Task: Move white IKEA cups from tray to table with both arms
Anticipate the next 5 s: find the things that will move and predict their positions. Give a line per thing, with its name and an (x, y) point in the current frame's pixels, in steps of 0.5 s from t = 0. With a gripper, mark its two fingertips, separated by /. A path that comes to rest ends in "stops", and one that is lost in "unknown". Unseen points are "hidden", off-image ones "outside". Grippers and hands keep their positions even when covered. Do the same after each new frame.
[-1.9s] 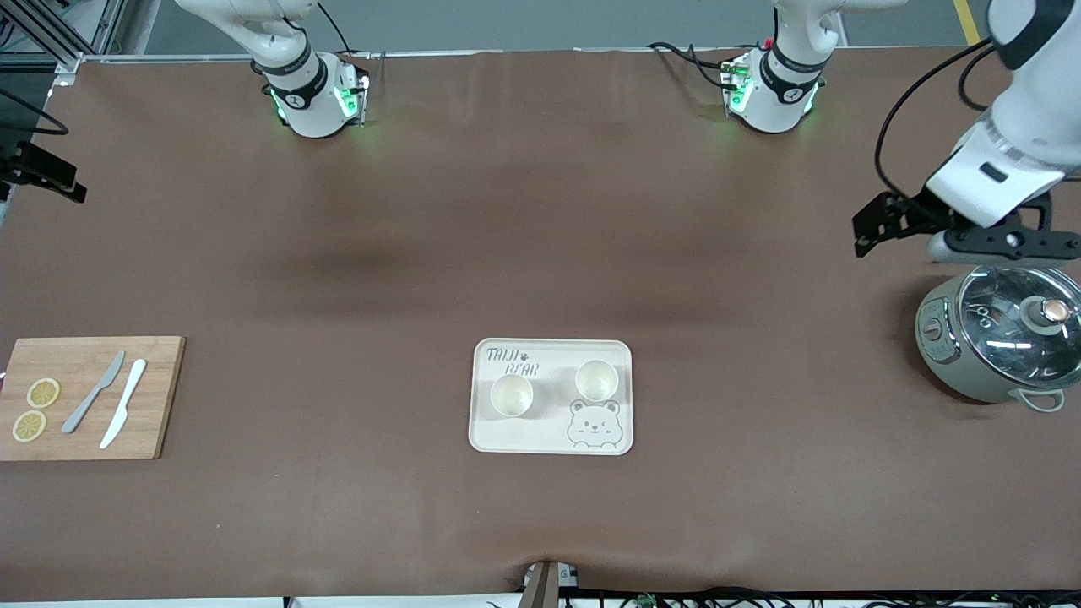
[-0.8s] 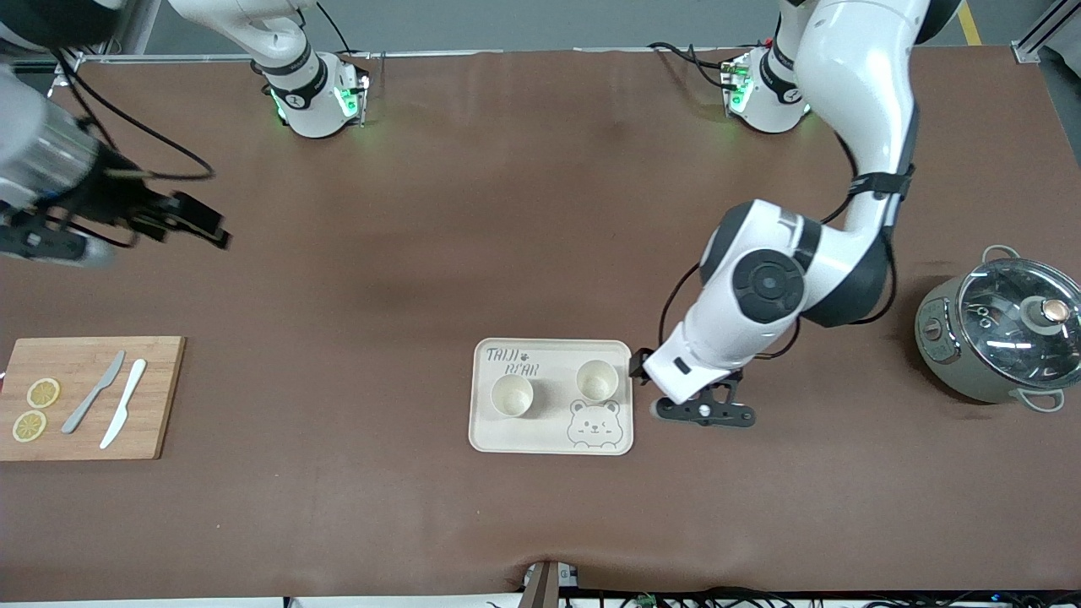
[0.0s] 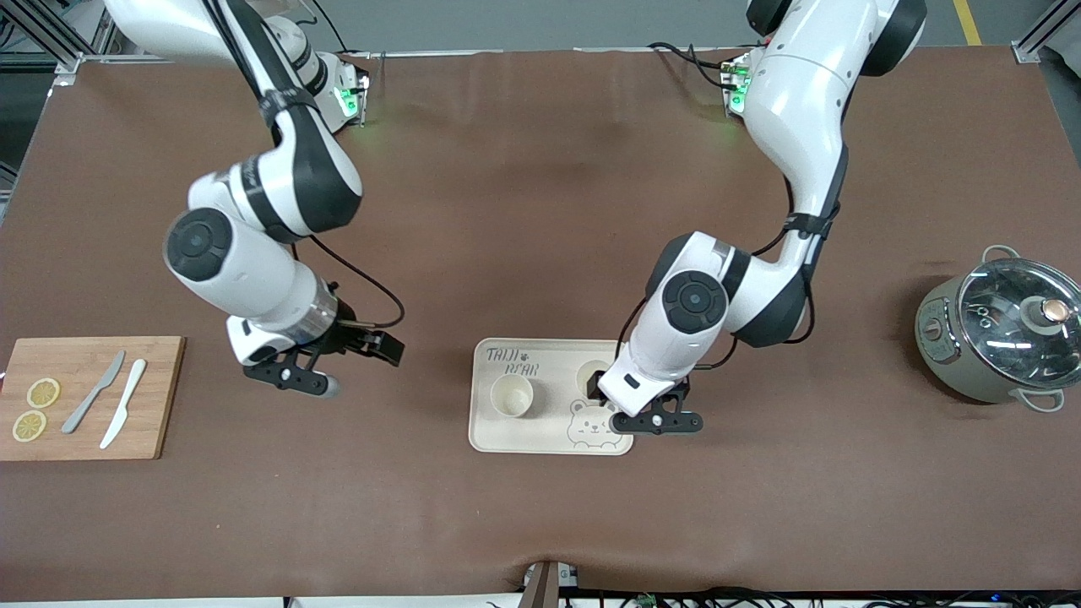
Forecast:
white cup: (512, 395) (512, 395) (512, 395) (512, 395) (512, 395) (512, 395) (512, 395) (512, 392) (512, 389) (500, 383) (484, 376)
white cup: (596, 380) (596, 380) (596, 380) (596, 380) (596, 380) (596, 380) (597, 381) (600, 383) (602, 386) (627, 369) (659, 345)
robot's left gripper: (603, 401)/(654, 401) (585, 403)/(633, 404) (593, 397)/(641, 397) (600, 385)/(648, 385) (602, 379)/(649, 380) (599, 377)/(645, 378) (598, 377)/(644, 379) (608, 390)/(625, 391) (618, 397)/(620, 397) (621, 393)/(623, 393) (661, 356)/(663, 356)
robot's right gripper: (346, 348)/(395, 358) (398, 370)/(442, 384) (438, 368)/(480, 385) (459, 367)/(501, 386) (471, 365)/(512, 382) (477, 369)/(518, 385) (476, 369)/(518, 386) (479, 371)/(515, 385) (493, 378)/(502, 382) stops

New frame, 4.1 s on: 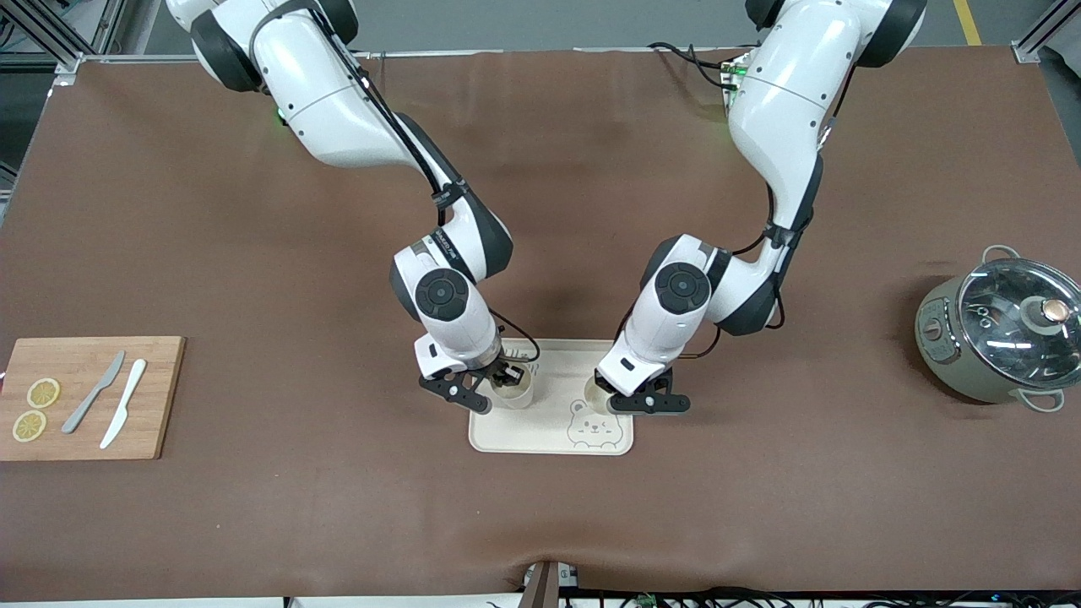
white cup: (512, 388) (496, 382) (480, 375) (406, 355) (259, 314) (199, 320) (220, 335) (241, 349) (247, 355) stops
white cup: (603, 387) (634, 363) (666, 340) (710, 309) (740, 269) (740, 267) (741, 271) stops
robot's left gripper: (618, 397)/(620, 397) (624, 389)/(627, 389) (673, 346)/(675, 346) (733, 313)/(735, 313) (755, 274)/(758, 274) (755, 272)/(758, 272) (763, 283)/(765, 283) (758, 282)/(760, 282) (757, 282)/(759, 282) (754, 281)/(784, 283) (752, 279)/(795, 281)
robot's right gripper: (495, 379)/(501, 381) (498, 381)/(499, 382) (491, 376)/(492, 377) (387, 354)/(389, 354) (237, 319)/(239, 319) (179, 327)/(181, 327) (221, 346)/(223, 346) (229, 360)/(231, 360) (230, 364)/(231, 363) stops

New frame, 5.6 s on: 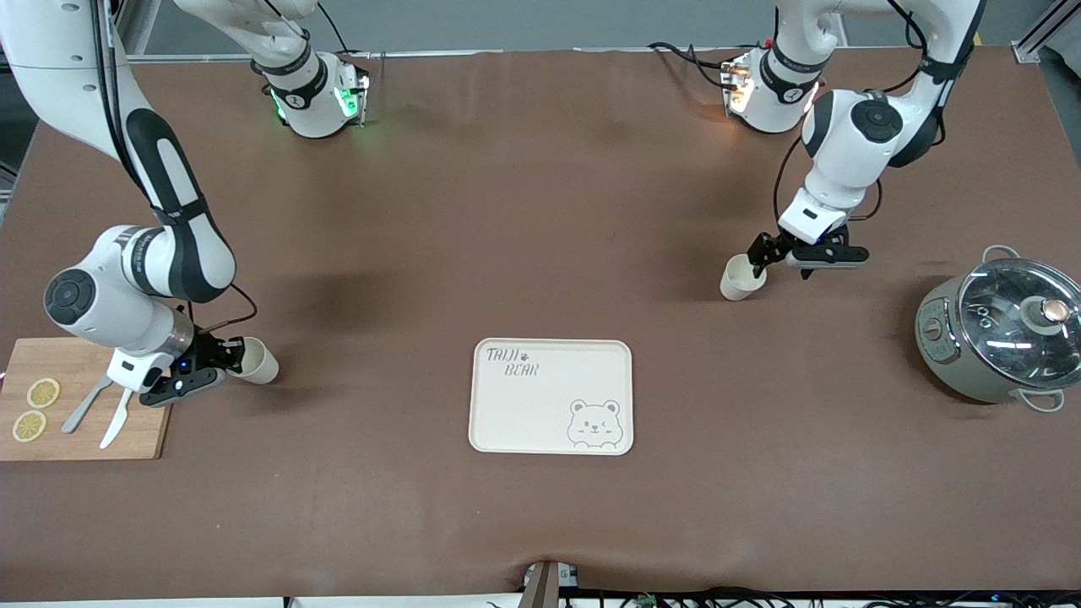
robot's left gripper: (756, 276)/(800, 276) (764, 284)/(812, 282) (785, 296)/(838, 292) (824, 268)/(885, 265) (867, 241)/(935, 240) (876, 234)/(946, 234) (874, 235)/(945, 237) (877, 234)/(949, 239) (881, 236)/(953, 243) (878, 227)/(948, 238) (876, 223)/(946, 234)
robot's right gripper: (235, 369)/(237, 369) (237, 368)/(240, 367) (216, 374)/(252, 359) (153, 365)/(202, 342) (78, 302)/(141, 293) (39, 263)/(107, 258) (6, 258)/(73, 257) (1, 258)/(68, 258) outside/(59, 259) outside/(40, 268) outside/(40, 269)

